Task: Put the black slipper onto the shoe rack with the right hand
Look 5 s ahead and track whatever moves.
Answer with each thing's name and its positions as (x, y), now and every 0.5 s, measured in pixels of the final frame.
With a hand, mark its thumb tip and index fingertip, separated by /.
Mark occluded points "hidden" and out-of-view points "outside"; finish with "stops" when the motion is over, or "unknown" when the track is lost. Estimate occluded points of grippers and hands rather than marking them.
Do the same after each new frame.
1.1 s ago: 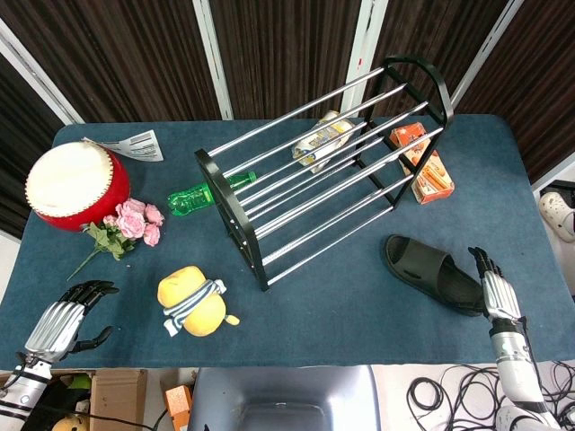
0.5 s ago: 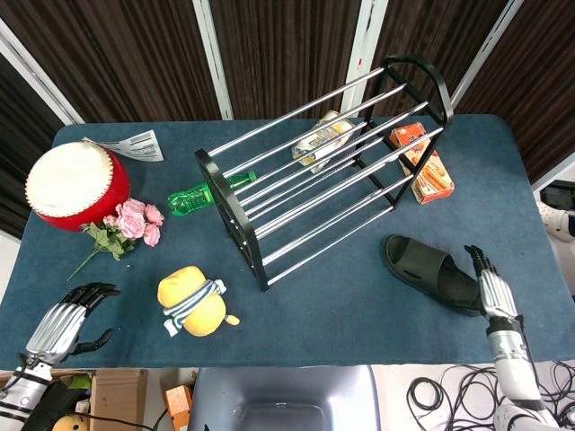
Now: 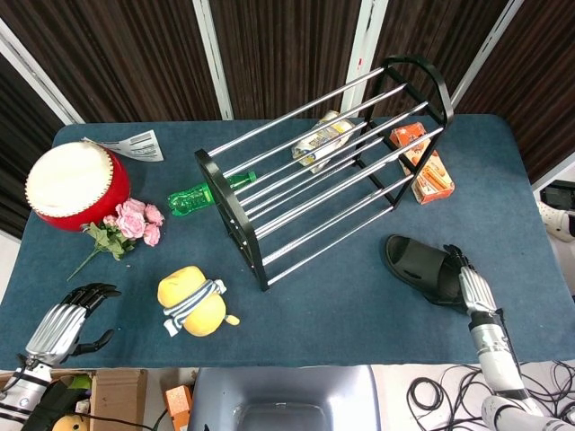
black slipper: (435, 275) (435, 273) (431, 267) (404, 253) (389, 214) (363, 184) (352, 175) (342, 173) (343, 176) stops
right robot hand: (424, 293)/(444, 246) (423, 292)/(442, 249) (429, 287)/(440, 249) (407, 282)/(414, 233) (392, 245)/(400, 193) (366, 212)/(377, 165) (351, 199)/(363, 156) (338, 197)/(347, 157) (336, 201)/(349, 157) (332, 207)/(349, 153) (342, 232)/(360, 167)

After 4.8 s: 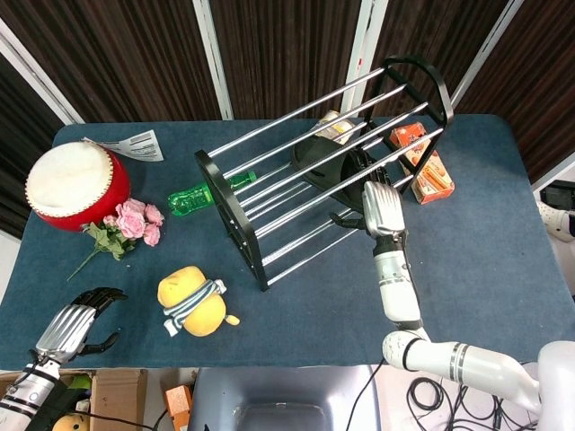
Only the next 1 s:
right robot hand: (330, 215)/(350, 151) (360, 258)/(373, 191) (413, 310)/(423, 242)

